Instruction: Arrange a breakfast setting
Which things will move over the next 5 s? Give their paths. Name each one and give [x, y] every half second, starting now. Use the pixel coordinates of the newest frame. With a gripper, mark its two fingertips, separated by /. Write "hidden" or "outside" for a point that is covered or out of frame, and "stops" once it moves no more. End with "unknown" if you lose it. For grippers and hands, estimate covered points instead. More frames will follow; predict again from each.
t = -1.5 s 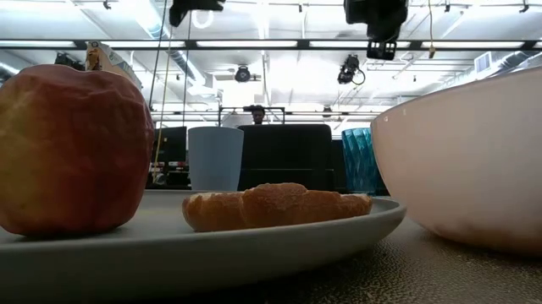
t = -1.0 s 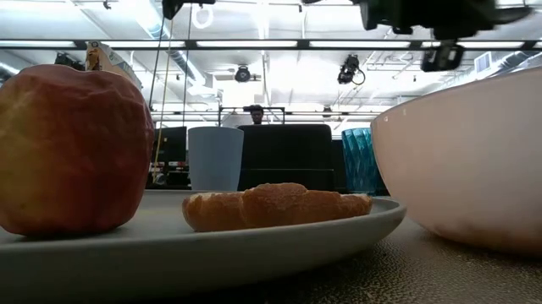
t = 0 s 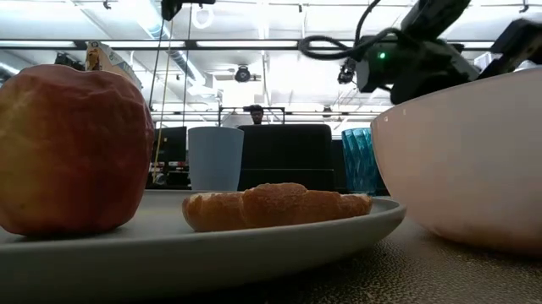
robot's left gripper: [213, 3]/outside [213, 3]/outside [213, 4]/outside outside [183, 26]/[183, 17] [157, 36]/[157, 27] [148, 58]/[148, 49] [149, 84]/[149, 75] [150, 84]/[150, 74] [149, 87]/[148, 77] [142, 76]/[142, 70]
robot's right gripper: [518, 146]/[514, 149] [506, 163]/[502, 167] [496, 170]/[479, 183] [399, 109]/[396, 115] [375, 57]/[375, 58] [392, 60]/[392, 60] [412, 37]/[412, 38] [412, 47]/[412, 47] [403, 81]/[403, 82] [404, 83]/[404, 85] [404, 91]/[404, 93]

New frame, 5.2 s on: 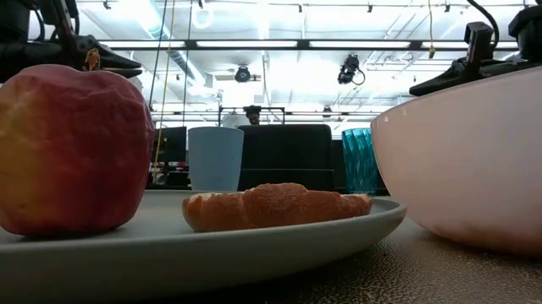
robot's left gripper: [140, 71]/[139, 67] [143, 76]/[143, 72] [147, 83]/[147, 81] [148, 74]/[148, 73] stops

